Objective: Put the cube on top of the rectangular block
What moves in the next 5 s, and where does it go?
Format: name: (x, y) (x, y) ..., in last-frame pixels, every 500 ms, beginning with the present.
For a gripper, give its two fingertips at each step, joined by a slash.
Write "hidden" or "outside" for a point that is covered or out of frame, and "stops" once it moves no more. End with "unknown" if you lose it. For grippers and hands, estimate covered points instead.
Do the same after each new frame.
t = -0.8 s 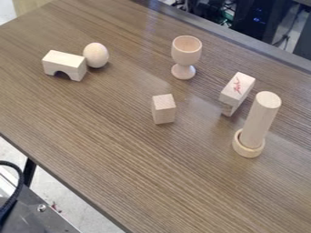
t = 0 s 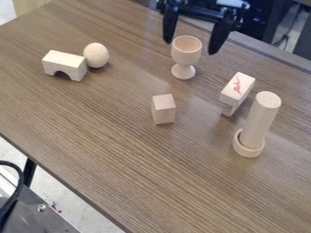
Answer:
small wooden cube: (164, 109) (164, 109) (164, 109) (164, 109) (164, 109) (164, 109) (161, 105) (167, 94) (214, 59) (235, 50) (239, 60)
black robot gripper: (168, 43)/(211, 54) (166, 73)/(211, 76) (156, 88)/(200, 88) (143, 100)/(186, 98) (144, 104)/(185, 103) (146, 111)/(187, 109) (146, 108)/(179, 108) (154, 95)/(181, 97) (199, 58)/(229, 63) (221, 49)/(250, 56) (225, 58)/(253, 66)

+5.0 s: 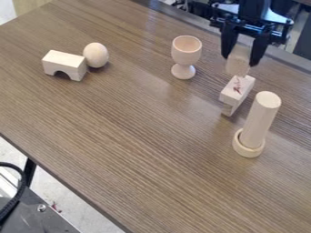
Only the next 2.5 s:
small wooden cube: (239, 60) (242, 64) (245, 68) (243, 69) (243, 70) (245, 72)
black robot gripper: (225, 58)/(253, 66) (229, 62)/(255, 69) (232, 65)/(258, 72) (231, 66)/(257, 73) (230, 68)/(257, 75) (232, 70)/(258, 77)

